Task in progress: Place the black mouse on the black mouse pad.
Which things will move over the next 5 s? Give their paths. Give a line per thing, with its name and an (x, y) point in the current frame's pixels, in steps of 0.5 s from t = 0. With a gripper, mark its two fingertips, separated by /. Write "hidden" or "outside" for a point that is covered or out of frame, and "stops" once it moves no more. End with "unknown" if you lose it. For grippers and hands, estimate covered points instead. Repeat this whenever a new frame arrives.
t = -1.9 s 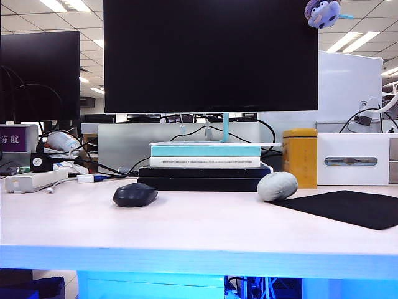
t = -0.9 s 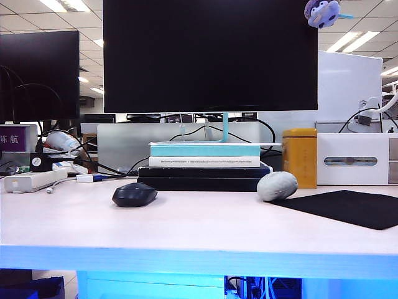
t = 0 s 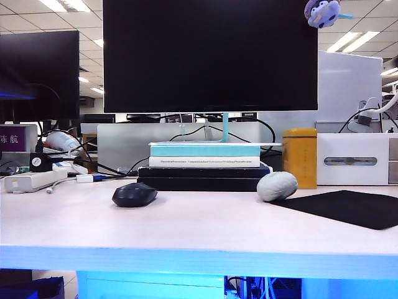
robot's left gripper: (29, 93)/(31, 92) (91, 118)/(92, 117) (135, 125)/(136, 123) (146, 147)/(148, 146) (143, 161)/(144, 161) (117, 173)/(153, 159) (129, 182)/(164, 171) (119, 184)/(155, 178) (124, 194)/(160, 188) (125, 199)/(161, 194) (126, 199)/(161, 193)
robot's right gripper: outside (313, 56)/(313, 56) (303, 66)/(303, 66) (291, 67)/(291, 67) (285, 79)/(285, 79) stops

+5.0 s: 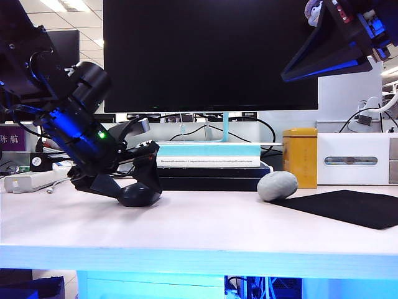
black computer mouse: (139, 195) (140, 195) (141, 195) (143, 187) (160, 153) (219, 137) (269, 117) (316, 136) (337, 155) (341, 183) (345, 184)
robot's left gripper: (126, 199)/(162, 193) (126, 199)/(162, 193) (130, 198)/(157, 194) (133, 197)/(158, 192) (144, 158)/(168, 150) (207, 144)/(234, 134) (264, 123)/(294, 109) (305, 144)/(337, 129) (326, 158)/(359, 143) (330, 185)/(363, 173) (334, 187)/(367, 175)
robot's right gripper: (284, 78)/(284, 78) (284, 78)/(284, 78) (284, 78)/(284, 78) (284, 78)/(284, 78) (288, 85)/(288, 85) (349, 64)/(349, 64) outside outside outside outside outside

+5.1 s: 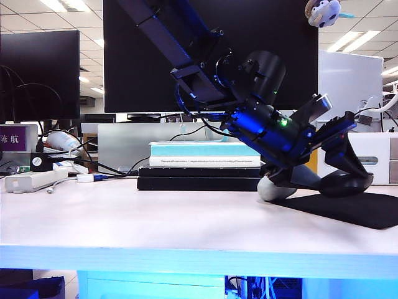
black computer mouse: (346, 184) (345, 198) (350, 199) (352, 201) stops
robot's left gripper: (334, 189)/(367, 177) (334, 204)/(367, 193) (336, 207)/(369, 196) (335, 209)/(373, 196) (322, 196)/(368, 179) (307, 185)/(353, 173) (292, 152)/(335, 142) (261, 101)/(300, 89) (254, 77)/(293, 63) (251, 90)/(291, 78) (236, 95)/(238, 95)

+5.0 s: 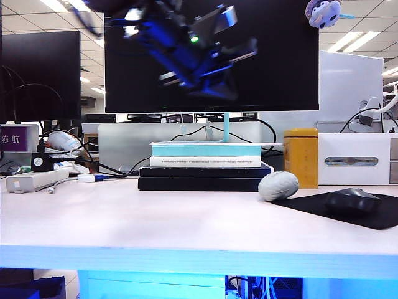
robot's left gripper: (235, 97)/(236, 96) (159, 49)/(161, 49) (72, 41)/(75, 41) (6, 28)/(8, 28) outside outside outside outside outside outside outside

